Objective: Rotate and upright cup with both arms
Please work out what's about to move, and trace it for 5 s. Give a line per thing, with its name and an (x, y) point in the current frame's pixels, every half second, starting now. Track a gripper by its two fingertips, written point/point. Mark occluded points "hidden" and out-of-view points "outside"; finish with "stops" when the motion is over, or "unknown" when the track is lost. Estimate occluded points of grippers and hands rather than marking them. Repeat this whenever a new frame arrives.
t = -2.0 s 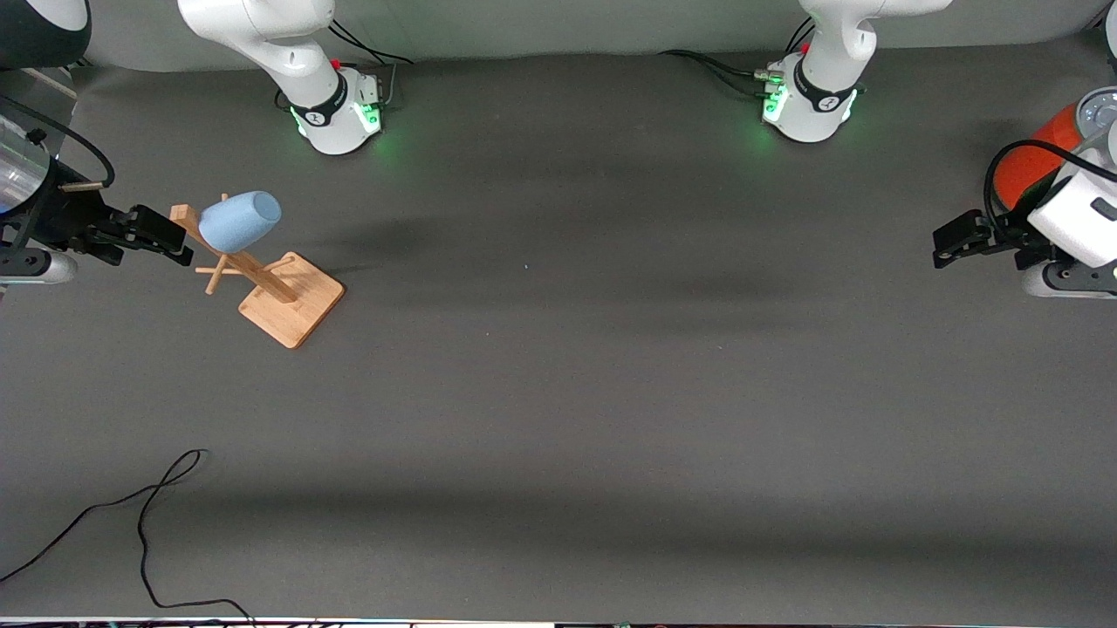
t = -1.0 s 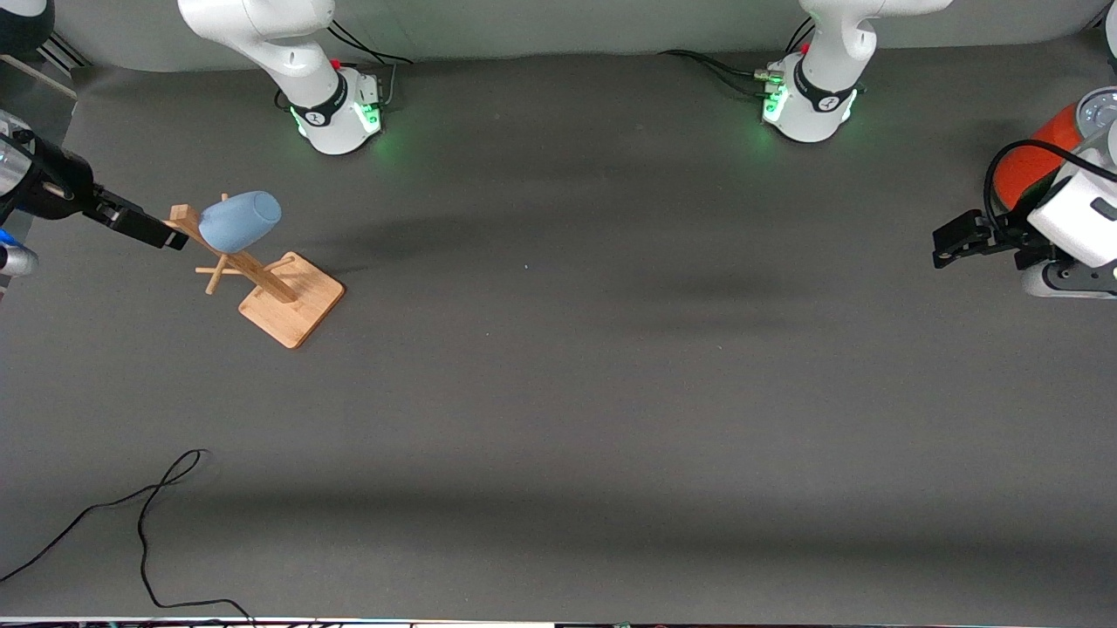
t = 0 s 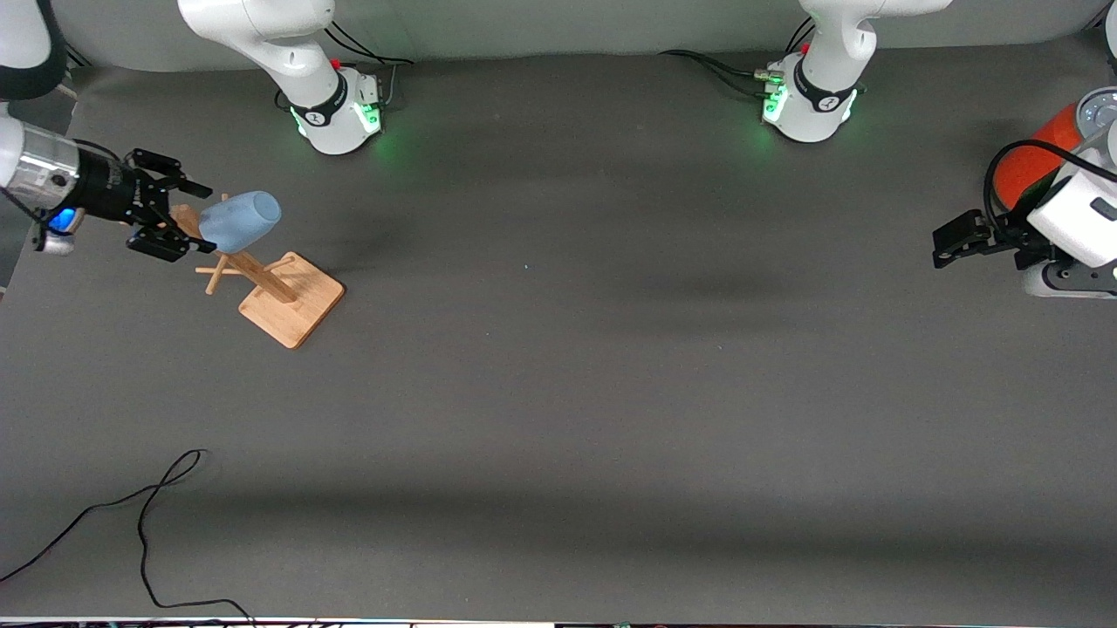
light blue cup: (241, 220) (241, 220) (241, 220) (249, 214) (257, 209) (351, 215) (471, 224) (559, 246) (574, 261) (564, 272) (562, 267)
robot's right gripper: (211, 196)/(216, 246) (236, 196)/(240, 244) (246, 203)/(249, 246) (251, 206)/(253, 244) (254, 195)/(254, 236) (347, 174)/(348, 216) (490, 191)/(495, 230) (554, 231)/(561, 265) (567, 247)/(576, 279) stops

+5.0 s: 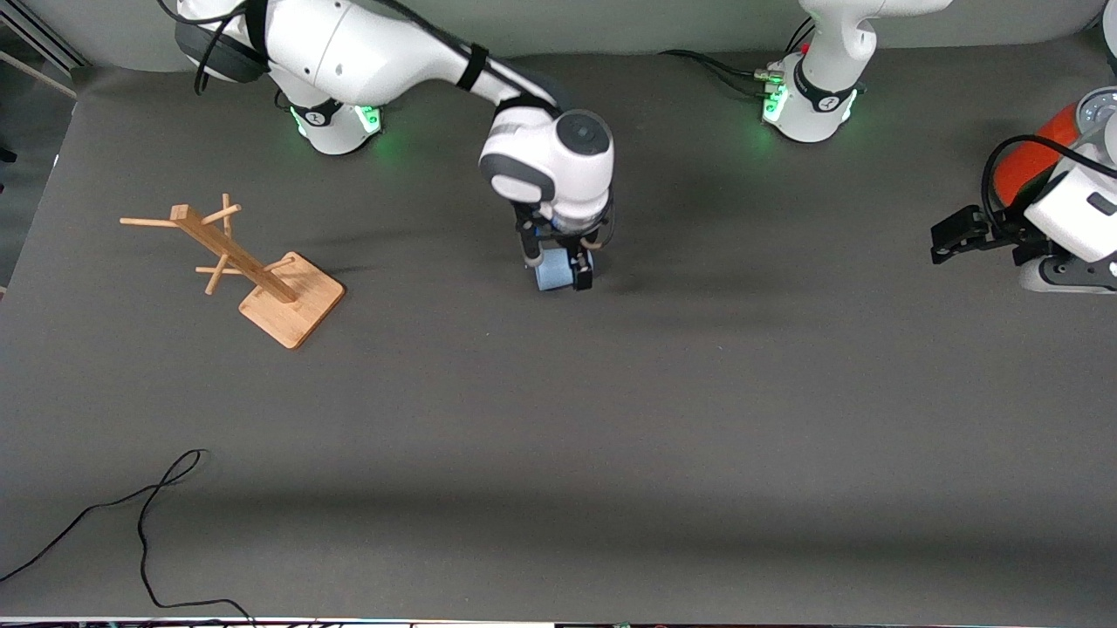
robot's left gripper: (937, 257)/(1013, 259) (910, 245)/(983, 249) (836, 248)/(906, 252) (696, 257)/(761, 250) (567, 247)/(621, 230) (528, 236)/(569, 216) (532, 245)/(569, 226) (545, 253)/(580, 234) (561, 250)/(582, 237) (571, 239)/(574, 238) (573, 241)/(576, 239)
robot's right gripper: (566, 245)/(577, 286) (559, 186)/(581, 230) (476, 263)/(505, 311) (243, 312)/(284, 355) (166, 338)/(219, 363) (152, 304)/(212, 317) (132, 293)/(192, 299) (148, 299)/(205, 305) (157, 302)/(214, 307) (154, 305)/(210, 311) (148, 311)/(203, 319)

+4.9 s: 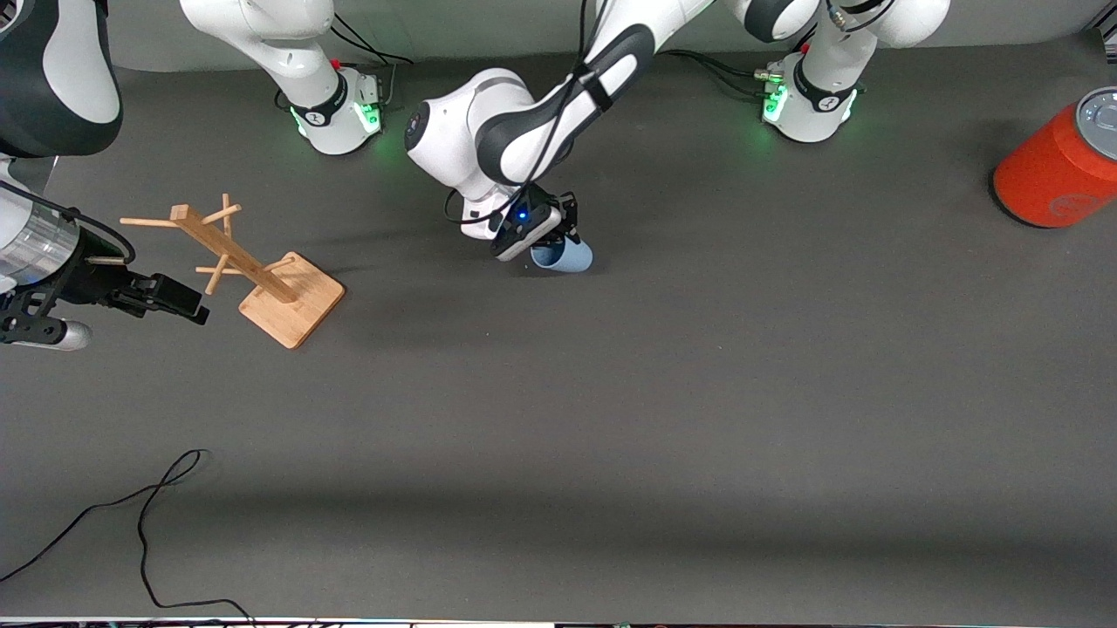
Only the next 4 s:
light blue cup: (562, 255) (589, 251) (606, 270) (610, 287) stops
robot's left gripper: (573, 241)/(576, 239) (608, 239)/(611, 237) (626, 266)/(629, 265) (627, 290)/(630, 289) (614, 293)/(640, 286) (610, 266)/(661, 254) (780, 217)/(846, 214) (911, 229)/(981, 231) (944, 242)/(1020, 247)
robot's right gripper: (148, 311)/(204, 318) (155, 311)/(208, 325) (151, 321)/(209, 334) (148, 322)/(206, 335) (147, 325)/(205, 338) (153, 326)/(212, 338) (161, 331)/(220, 342) (158, 328)/(221, 334) (168, 298)/(231, 301)

